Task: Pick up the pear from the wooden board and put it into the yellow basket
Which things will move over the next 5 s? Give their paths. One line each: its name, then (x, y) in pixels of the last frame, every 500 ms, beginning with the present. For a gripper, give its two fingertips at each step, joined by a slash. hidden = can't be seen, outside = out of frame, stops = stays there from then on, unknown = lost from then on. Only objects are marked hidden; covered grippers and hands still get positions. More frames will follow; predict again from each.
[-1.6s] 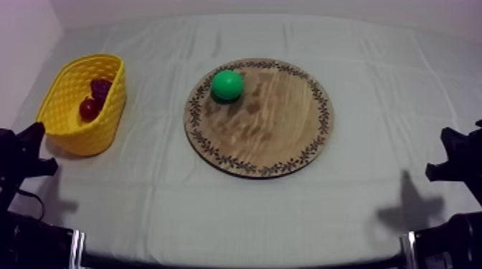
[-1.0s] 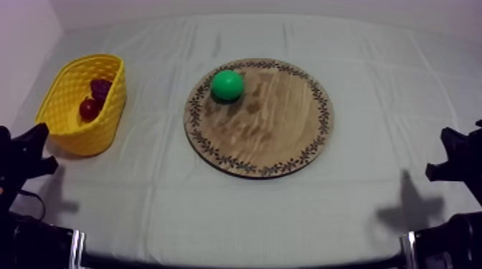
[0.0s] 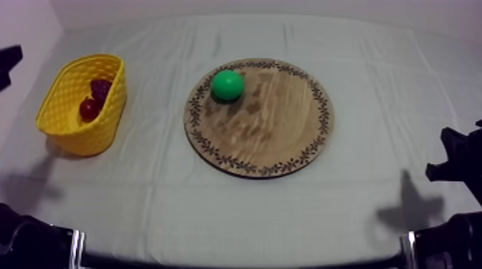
robot's left gripper: (22, 57)/(22, 57) (54, 8)/(54, 8) outside (198, 2)/(198, 2) (224, 43)/(224, 43) (224, 54)/(224, 54) (200, 51)/(231, 61) (186, 58)/(233, 71) (193, 76)/(238, 85) (203, 82)/(246, 90) (210, 88)/(249, 96)

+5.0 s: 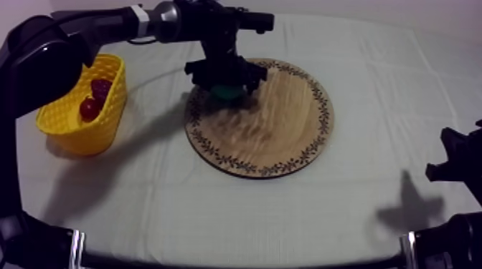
green pear: (228, 85) (211, 65) (194, 44) (151, 32) (85, 34) (79, 54) (73, 74) (76, 96) (90, 120) stops
robot's left gripper: (210, 88)/(249, 96) (216, 87)/(246, 94) (204, 62)/(235, 66) (141, 34)/(173, 37) (66, 31)/(97, 33) (54, 67)/(83, 68) (62, 93)/(92, 96) (55, 87)/(96, 88) (52, 75)/(92, 73) (45, 53)/(57, 52) (17, 57)/(18, 57)

